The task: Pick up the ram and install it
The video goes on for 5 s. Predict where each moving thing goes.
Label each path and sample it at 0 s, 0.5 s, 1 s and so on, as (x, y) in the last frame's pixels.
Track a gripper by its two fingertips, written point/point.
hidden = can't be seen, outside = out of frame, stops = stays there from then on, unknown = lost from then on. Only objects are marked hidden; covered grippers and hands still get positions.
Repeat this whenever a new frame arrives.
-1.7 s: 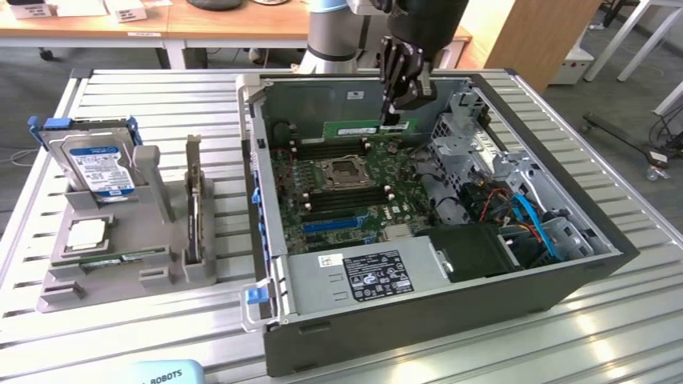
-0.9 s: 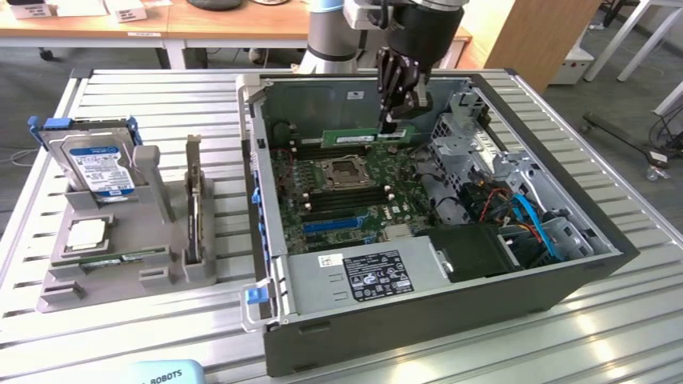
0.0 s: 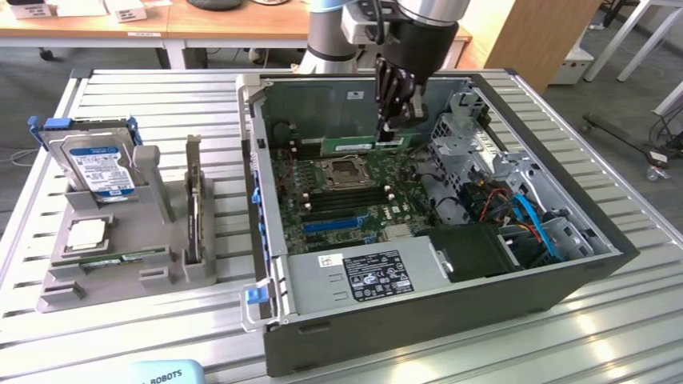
green RAM stick: (366, 144) (365, 147) (365, 151) (364, 155) (363, 158) (362, 160) (362, 163) (361, 166) (360, 169) (359, 172) (359, 175)
gripper: (382, 137)/(382, 138) (381, 141)/(381, 142) (380, 144)/(380, 145) (379, 148)/(379, 149) (378, 151)/(379, 152) (377, 154)/(378, 155) (377, 157)/(377, 158) (376, 160)/(376, 161) (375, 163)/(375, 164) (374, 166)/(374, 167) (373, 169)/(373, 170)

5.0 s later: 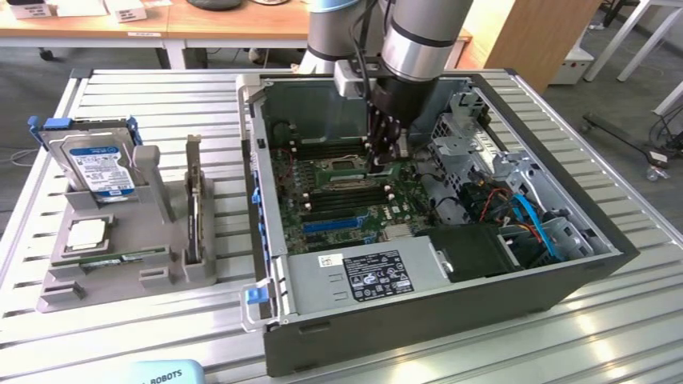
green RAM stick: (359, 175) (358, 178) (357, 179) (356, 179) (356, 180) (355, 182) (354, 185) stops
gripper: (373, 169)/(373, 170) (372, 172)/(373, 173) (372, 174)/(372, 175) (371, 174)/(371, 175) (370, 174)/(370, 175) (369, 176)/(370, 177) (369, 179)/(369, 180) stops

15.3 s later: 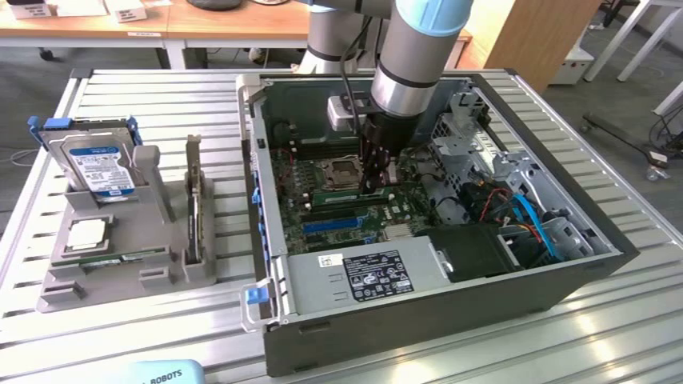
gripper: (366, 191)/(366, 192) (366, 191)/(366, 192) (365, 192)/(366, 193) (365, 193)/(365, 194) (365, 193)/(365, 194) (364, 190)/(366, 197) (363, 188)/(367, 198) (365, 184)/(368, 193) (367, 177)/(370, 187) (369, 168)/(373, 178) (370, 163)/(374, 173)

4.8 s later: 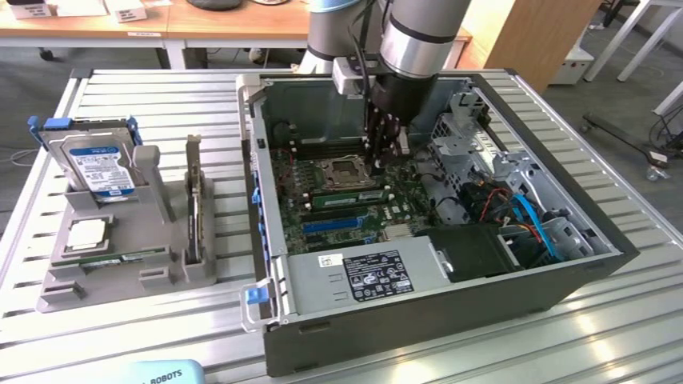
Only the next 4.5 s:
gripper: (370, 164)/(374, 174) (370, 163)/(374, 173) (370, 163)/(374, 173) (370, 163)/(374, 173) (371, 165)/(374, 171) (372, 168)/(372, 168) (373, 168)/(373, 168) (379, 167)/(379, 167) (388, 166)/(388, 167) (393, 166)/(393, 166)

